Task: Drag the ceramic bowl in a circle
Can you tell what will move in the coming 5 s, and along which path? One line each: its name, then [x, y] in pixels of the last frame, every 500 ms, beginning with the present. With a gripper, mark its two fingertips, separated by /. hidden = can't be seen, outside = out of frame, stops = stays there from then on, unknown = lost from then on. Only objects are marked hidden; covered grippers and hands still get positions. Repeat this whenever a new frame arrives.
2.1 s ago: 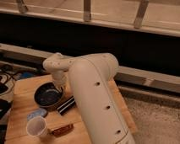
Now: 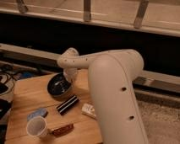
dark ceramic bowl: [60, 86] [60, 87] [58, 88] [62, 86] [65, 85] [68, 83] [71, 82] [68, 82] [66, 82] [63, 82] [60, 83]
robot's right gripper: [70, 83]/[75, 82] [70, 83]/[75, 83] [69, 84]/[73, 83] [68, 83]/[72, 82] [68, 75]/[73, 74] [79, 75]/[83, 75] [80, 81]/[85, 81] [79, 80]/[83, 80] [75, 80]/[80, 80] [74, 81]/[78, 81] [71, 83]/[75, 83]

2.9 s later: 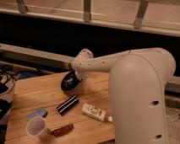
dark ceramic bowl: [71, 82] [69, 82] [66, 82] [63, 82] [61, 82] [58, 83] [58, 80] [62, 79] [62, 84] [59, 85] [54, 84]
robot's right gripper: [81, 79]/[85, 80] [79, 80]/[83, 80] [75, 80]/[80, 80] [75, 81]/[80, 81] [72, 82]/[76, 82] [70, 83]/[75, 82] [67, 76]/[71, 76] [71, 76]/[76, 76] [74, 81]/[78, 81] [67, 84]/[72, 84] [65, 81]/[69, 81]

